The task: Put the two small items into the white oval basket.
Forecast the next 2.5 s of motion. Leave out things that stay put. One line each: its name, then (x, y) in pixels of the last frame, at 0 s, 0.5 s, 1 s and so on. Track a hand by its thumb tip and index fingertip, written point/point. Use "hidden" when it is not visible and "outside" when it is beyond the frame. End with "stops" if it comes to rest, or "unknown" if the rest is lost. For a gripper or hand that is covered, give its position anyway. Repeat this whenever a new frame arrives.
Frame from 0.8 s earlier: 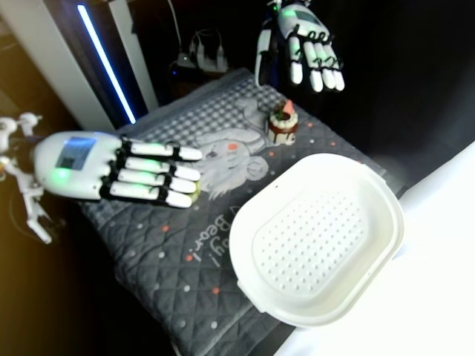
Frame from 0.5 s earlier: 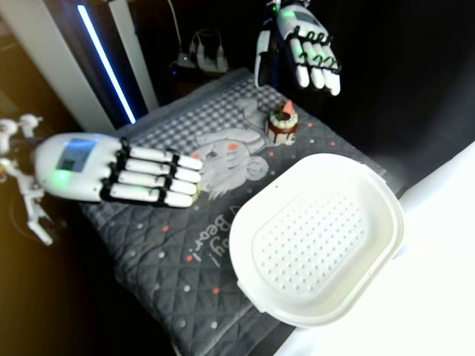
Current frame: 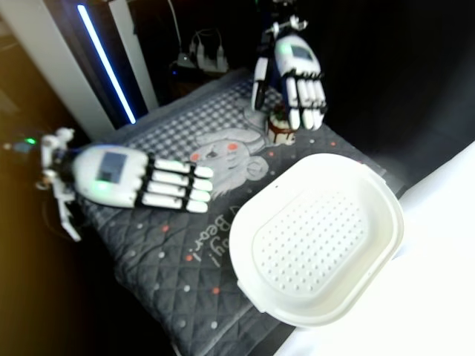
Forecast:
chocolate toy cake with strawberry: (282, 125) (281, 112) (305, 121) (327, 141) (331, 187) (347, 211)
left robot hand: (172, 172)/(213, 173) (168, 180)/(193, 185) (202, 186)/(229, 190) (242, 201)/(272, 204) (272, 213)/(306, 209) (260, 192)/(307, 195)
right robot hand: (255, 110)/(295, 128) (266, 122)/(288, 127) (290, 135)/(321, 135) (310, 158)/(346, 161) (304, 175)/(361, 207) (292, 149)/(372, 176)

